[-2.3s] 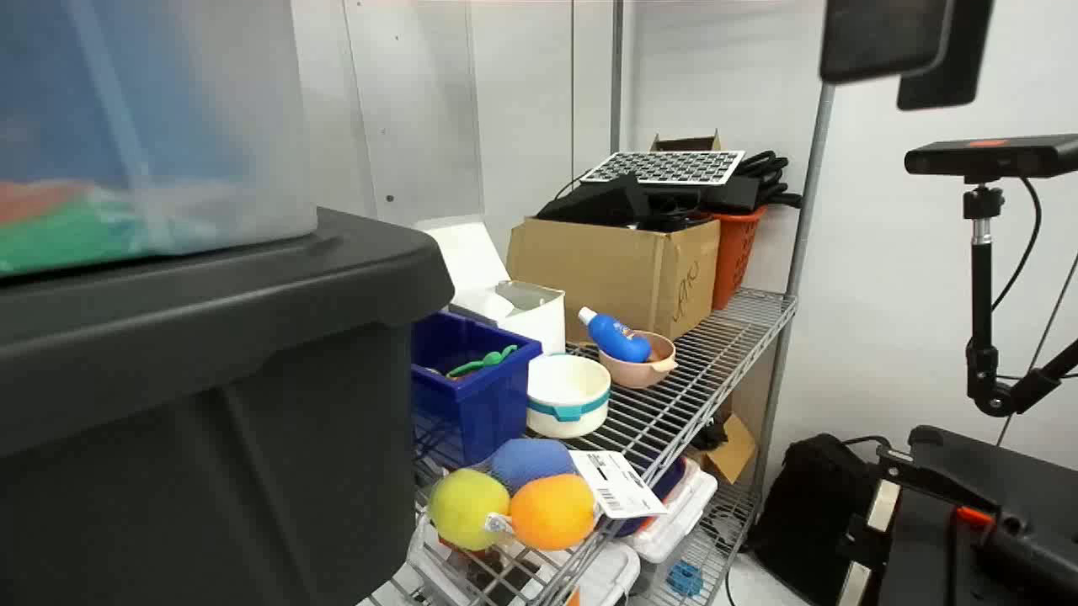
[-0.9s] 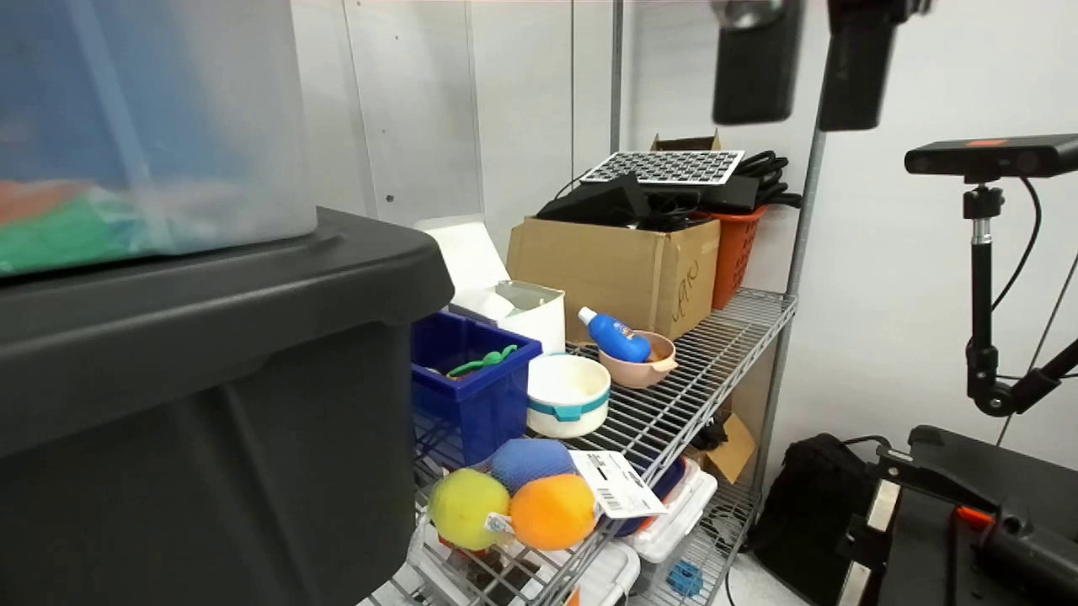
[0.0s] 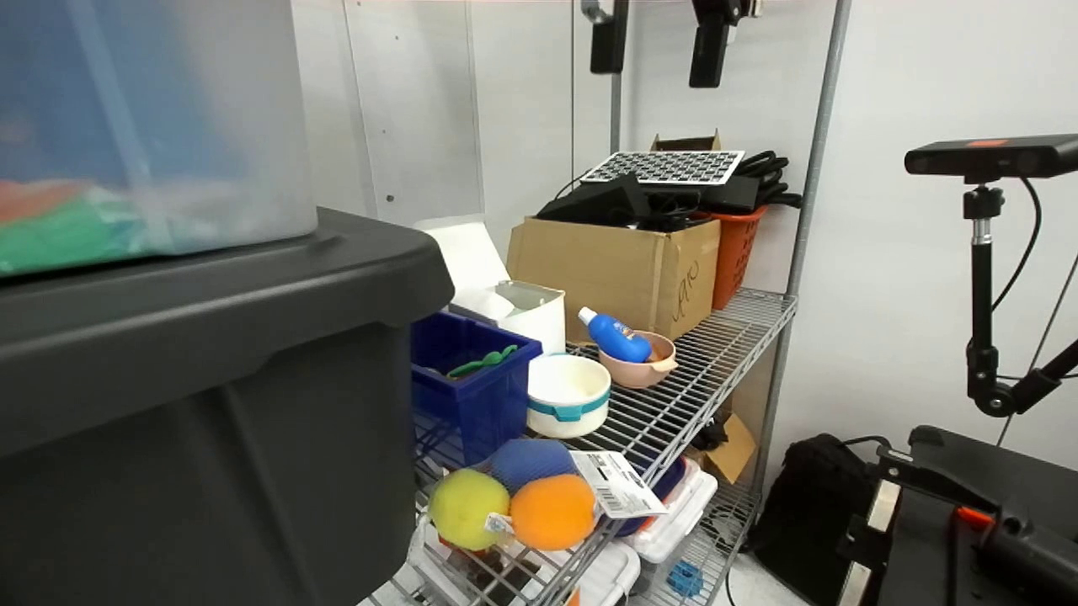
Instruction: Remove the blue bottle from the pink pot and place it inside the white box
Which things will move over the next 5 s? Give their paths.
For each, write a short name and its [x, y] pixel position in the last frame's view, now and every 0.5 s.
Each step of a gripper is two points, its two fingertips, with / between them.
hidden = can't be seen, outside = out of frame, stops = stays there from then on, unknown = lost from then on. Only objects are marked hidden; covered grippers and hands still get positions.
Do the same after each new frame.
gripper: [700, 87]/[609, 74] [720, 99]/[642, 91] [720, 100]/[641, 91] [716, 121]/[638, 116] [690, 174]/[615, 177] [671, 215]/[604, 225] [664, 234]/[603, 246] [662, 252]/[607, 265] [649, 274]/[600, 289] [637, 279]/[591, 293] [634, 288]/[590, 303]

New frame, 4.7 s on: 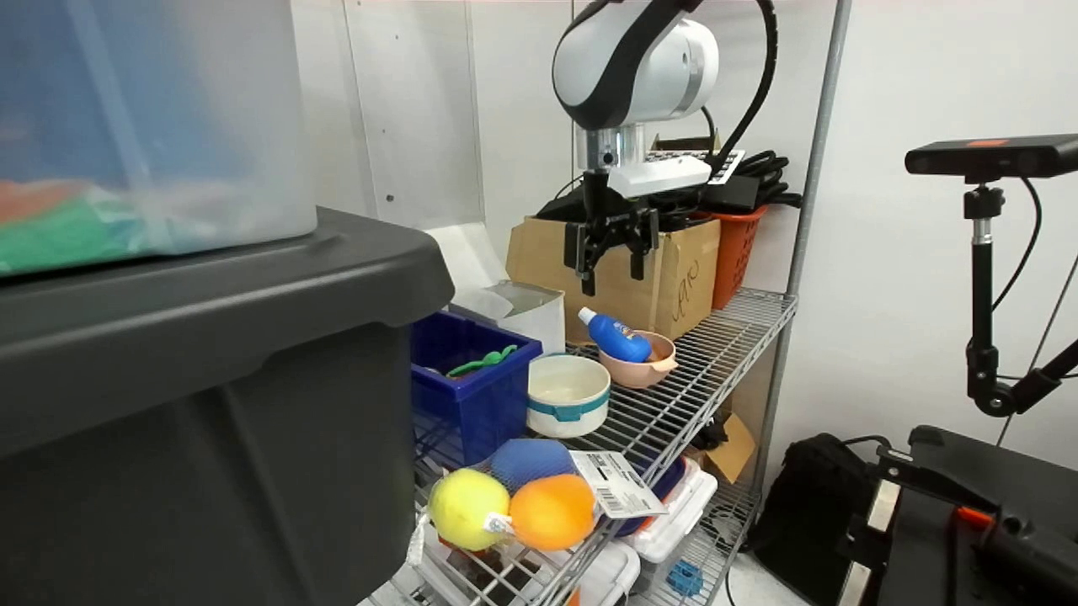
gripper: [635, 279]/[590, 294] [634, 293]/[592, 309] [647, 301]/[606, 318] [655, 310]/[615, 328] [654, 307]/[615, 324] [661, 314]/[626, 331] [653, 322]/[619, 339] [642, 323]/[609, 340] stops

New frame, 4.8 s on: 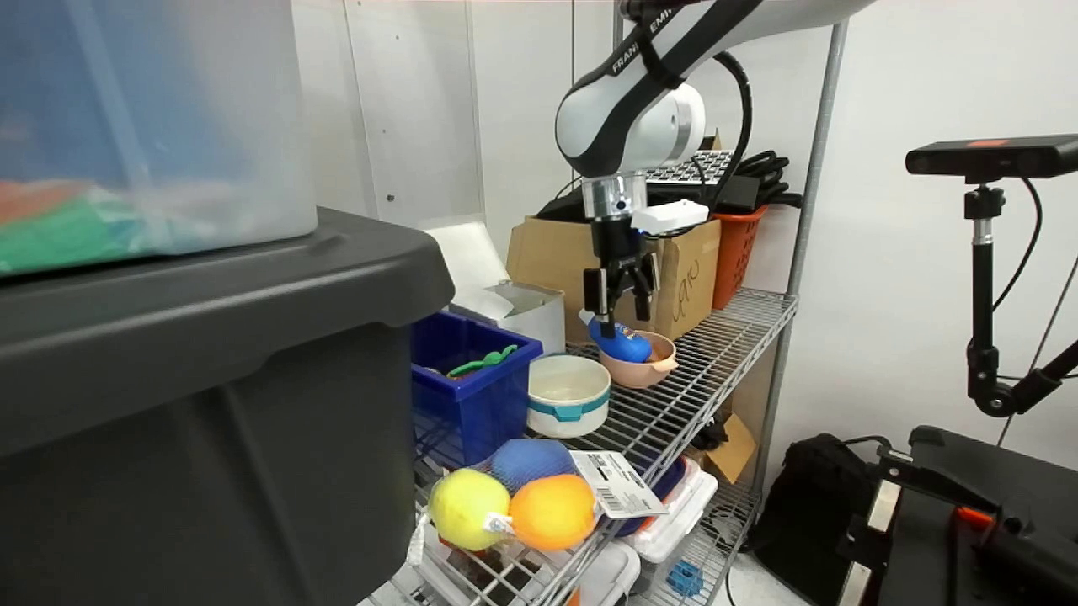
blue bottle: [617, 338] [617, 338] [618, 338] [620, 338] [622, 337] [622, 335] [609, 317] [590, 292] [569, 276] [539, 266] [523, 263]
gripper: [642, 320]/[610, 337] [641, 321]/[609, 338] [644, 330]/[612, 347] [642, 336]/[610, 354] [634, 341]/[611, 354] [636, 337]/[614, 349] [622, 319]/[599, 330] [603, 288]/[580, 296] [586, 276]/[561, 282] [555, 265]/[528, 269] [535, 261]/[508, 266]

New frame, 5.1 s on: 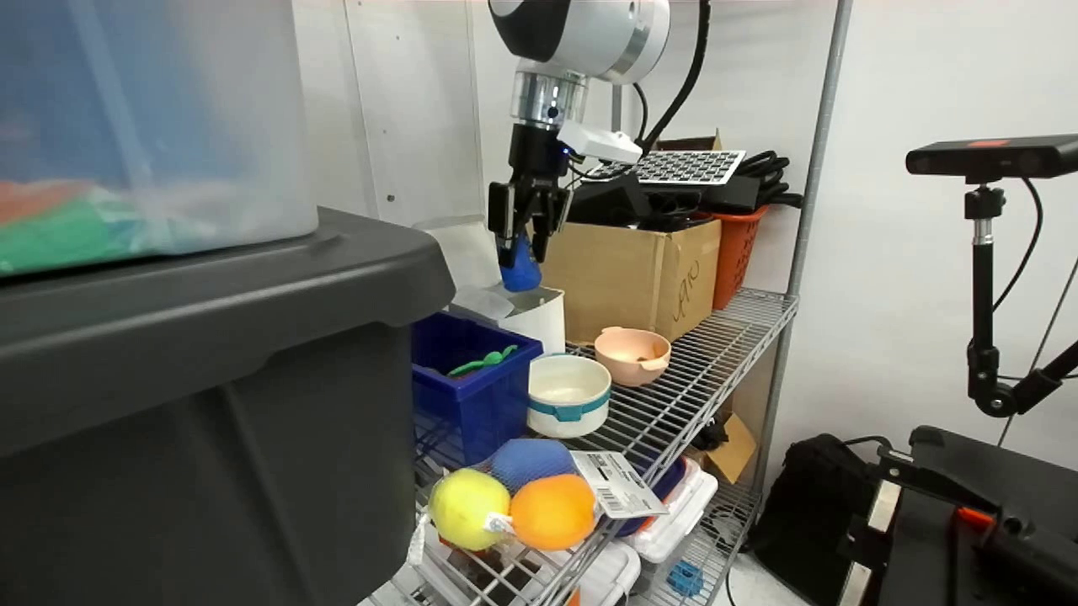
blue bottle: [520, 263] [511, 266] [504, 271] [502, 277] [508, 285] [514, 294] stops
gripper: [535, 260]/[507, 265] [527, 264]/[499, 270] [517, 271]/[489, 277] [518, 245]/[477, 251] [519, 228]/[478, 232] [536, 219]/[494, 223] [567, 179]/[523, 179] [617, 163]/[575, 160] [674, 145]/[634, 140] [720, 141]/[683, 134] [774, 126]/[735, 114]

